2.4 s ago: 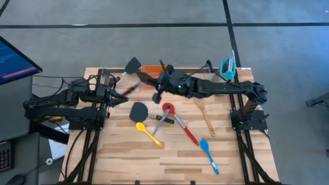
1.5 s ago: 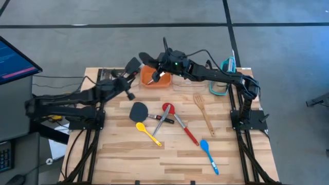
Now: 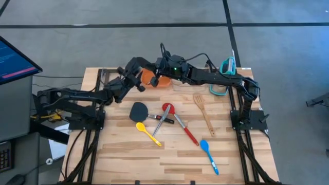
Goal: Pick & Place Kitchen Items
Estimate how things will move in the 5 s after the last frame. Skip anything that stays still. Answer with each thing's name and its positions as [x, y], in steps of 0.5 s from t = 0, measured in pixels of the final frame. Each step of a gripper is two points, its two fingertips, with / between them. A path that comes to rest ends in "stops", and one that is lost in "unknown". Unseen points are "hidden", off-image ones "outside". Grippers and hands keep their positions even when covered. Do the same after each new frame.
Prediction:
black spatula with rounded head: [134, 70] [134, 70] [134, 70] [134, 70] [134, 69] [133, 67] [132, 66] [128, 66] [125, 66] [125, 67] [125, 69]
robot's left gripper: [138, 67]/[142, 70] [140, 67]/[141, 68] [140, 67]/[141, 68] [140, 67]/[141, 68] [138, 65]/[140, 66] [135, 62]/[137, 63] [132, 60]/[134, 61] [128, 62]/[130, 63] [127, 67]/[129, 68] [124, 70]/[125, 71] [124, 69]/[126, 71]
robot's right gripper: [146, 65]/[146, 65] [146, 65]/[146, 65] [146, 65]/[146, 65] [146, 65]/[146, 65] [146, 65]/[146, 65] [147, 65]/[150, 59] [170, 64]/[173, 57] [174, 78]/[176, 72] [171, 84]/[172, 79] stops

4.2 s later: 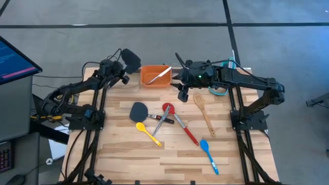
robot's left gripper: [125, 68]/[126, 69] [124, 70]/[126, 71] [125, 67]/[127, 69] [139, 71]/[140, 73] [140, 79]/[140, 79] [140, 81]/[140, 81] [140, 81]/[140, 81] [140, 81]/[140, 82] [141, 83]/[141, 84] [141, 87]/[141, 87] [141, 87]/[141, 87]
robot's right gripper: [171, 84]/[172, 79] [171, 84]/[172, 79] [171, 84]/[172, 79] [172, 87]/[174, 82] [172, 86]/[173, 81] [172, 86]/[173, 81] [171, 85]/[172, 81] [171, 86]/[172, 82] [170, 84]/[170, 81] [177, 84]/[177, 81] [181, 87]/[182, 84]

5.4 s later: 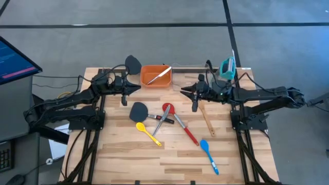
robot's left gripper: [141, 87]/[141, 87] [141, 87]/[141, 87] [141, 87]/[141, 87] [141, 87]/[141, 87] [141, 87]/[141, 87] [141, 87]/[141, 87] [142, 95]/[142, 96] [142, 108]/[142, 108] [142, 116]/[142, 116] [142, 121]/[142, 121] [140, 126]/[140, 126]
robot's right gripper: [180, 91]/[181, 89] [180, 98]/[181, 96] [180, 99]/[180, 97] [180, 103]/[181, 101] [175, 109]/[176, 107] [167, 111]/[167, 108] [164, 113]/[164, 111] [163, 113]/[163, 110] [163, 112]/[163, 110] [162, 112]/[163, 109] [160, 110]/[160, 107]

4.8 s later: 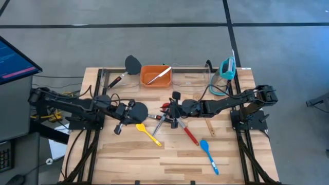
robot's left gripper: [141, 123]/[141, 123] [140, 128]/[140, 128] [145, 128]/[145, 128] [150, 124]/[150, 125] [151, 120]/[151, 120] [163, 115]/[163, 115] [170, 108]/[170, 108] [170, 107]/[170, 107] [169, 109]/[169, 109] stops
robot's right gripper: [160, 110]/[160, 108] [161, 114]/[161, 111] [163, 115]/[164, 113] [162, 115]/[162, 113] [173, 108]/[173, 107] [187, 101]/[187, 100] [192, 102]/[192, 102] [192, 102]/[192, 102] [193, 101]/[193, 100] [203, 106]/[203, 105] [214, 102]/[214, 102]

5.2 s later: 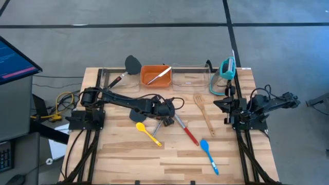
robot's right gripper: [214, 102]/[214, 102] [214, 102]/[214, 102] [214, 102]/[214, 102] [214, 102]/[214, 102] [214, 102]/[214, 102] [214, 102]/[214, 102] [214, 102]/[214, 102] [214, 102]/[214, 102] [214, 103]/[214, 102] [206, 107]/[206, 106] [194, 108]/[194, 107]

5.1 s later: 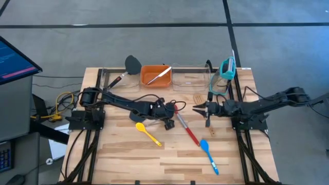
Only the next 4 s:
silver table knife: [161, 119] [162, 119] [165, 118] [166, 117] [166, 116] [166, 114] stops
robot's left gripper: [172, 113]/[173, 113] [173, 113]/[173, 113] [173, 113]/[173, 113] [174, 113]/[174, 113] [174, 113]/[174, 113] [174, 111]/[174, 112] [167, 112]/[167, 115] [158, 109]/[159, 114] [160, 110]/[160, 114]
robot's right gripper: [192, 109]/[193, 107] [183, 112]/[183, 105] [176, 112]/[177, 107] [177, 113]/[177, 110] stops

